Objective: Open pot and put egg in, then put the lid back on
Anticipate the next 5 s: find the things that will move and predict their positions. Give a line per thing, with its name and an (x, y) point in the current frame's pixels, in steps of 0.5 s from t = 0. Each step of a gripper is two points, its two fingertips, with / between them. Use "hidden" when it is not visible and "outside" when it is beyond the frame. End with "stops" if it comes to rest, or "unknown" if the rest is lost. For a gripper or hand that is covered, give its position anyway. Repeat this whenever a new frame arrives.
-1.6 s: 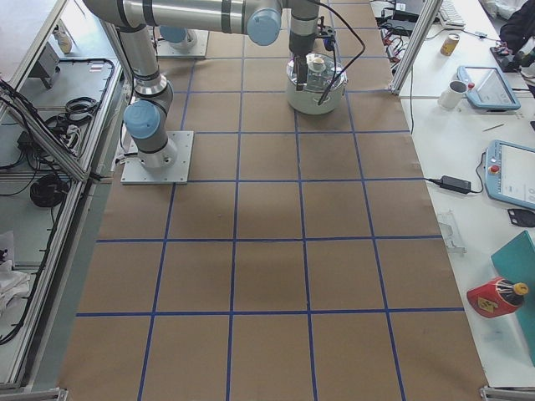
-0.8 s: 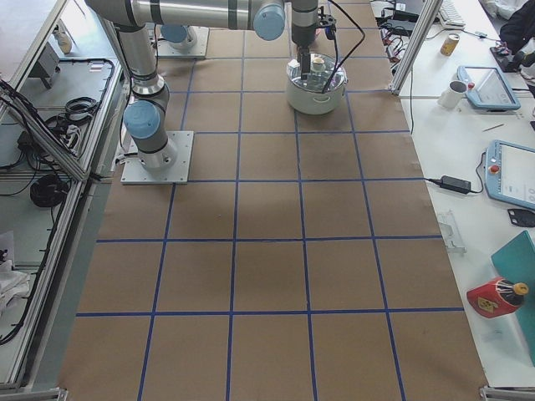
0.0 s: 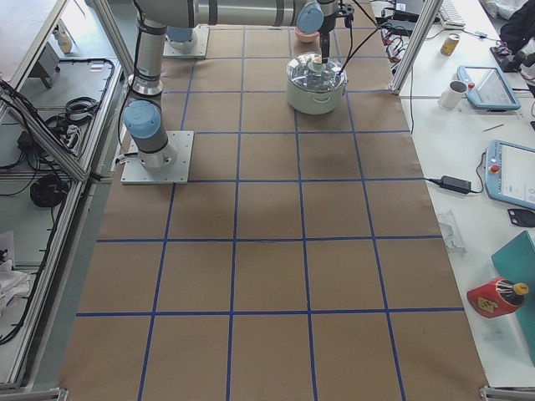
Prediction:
glass pot lid: (316, 73) (316, 73) (316, 73) (316, 72) (315, 70) (316, 71) (318, 82) (320, 93) stops
robot's left gripper: outside outside/(315, 5) (312, 8)/(311, 17) (310, 18)/(310, 26) (308, 24)/(309, 32) (306, 29)/(309, 36) (307, 31)/(309, 38) (307, 33)/(309, 39) (308, 33)/(309, 37) (305, 23)/(307, 27) (306, 13)/(308, 18)
robot's right gripper: (323, 48)/(324, 63) (323, 57)/(323, 72) (321, 58)/(321, 72) (319, 60)/(319, 71) (318, 60)/(318, 69) (319, 57)/(320, 66) (321, 68)/(325, 78) (321, 79)/(325, 88) (319, 81)/(324, 90) stops

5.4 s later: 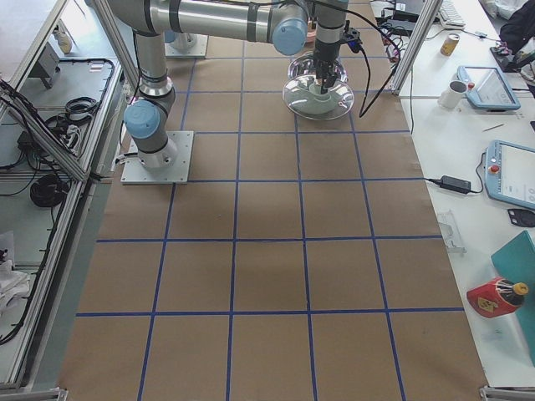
robot's left gripper: (312, 24)/(314, 29) (319, 44)/(322, 48) (322, 61)/(325, 65) (321, 69)/(324, 73) (320, 76)/(322, 80) (319, 79)/(322, 83) (317, 81)/(320, 86) (316, 83)/(319, 87) (316, 81)/(320, 87) (320, 69)/(323, 77) (314, 35)/(317, 45)

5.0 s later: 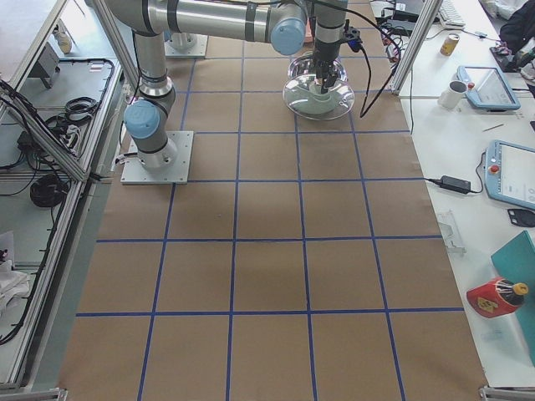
glass pot lid: (318, 98) (317, 80) (317, 69) (318, 64) (317, 67) (316, 69) stops
robot's left gripper: (314, 35)/(317, 45) outside outside outside stops
robot's right gripper: (319, 83)/(324, 93) (319, 69)/(324, 78) (318, 54)/(321, 62) (319, 54)/(322, 62) (318, 57)/(321, 65) (317, 59)/(320, 68) stops

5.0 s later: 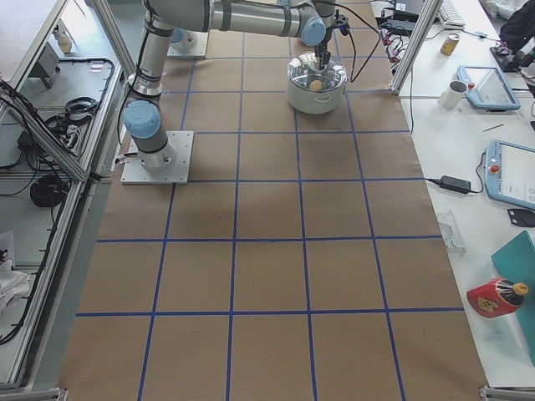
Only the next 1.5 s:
robot's right gripper: (318, 61)/(322, 70) (317, 52)/(324, 66) (317, 56)/(320, 72) (311, 61)/(312, 78)

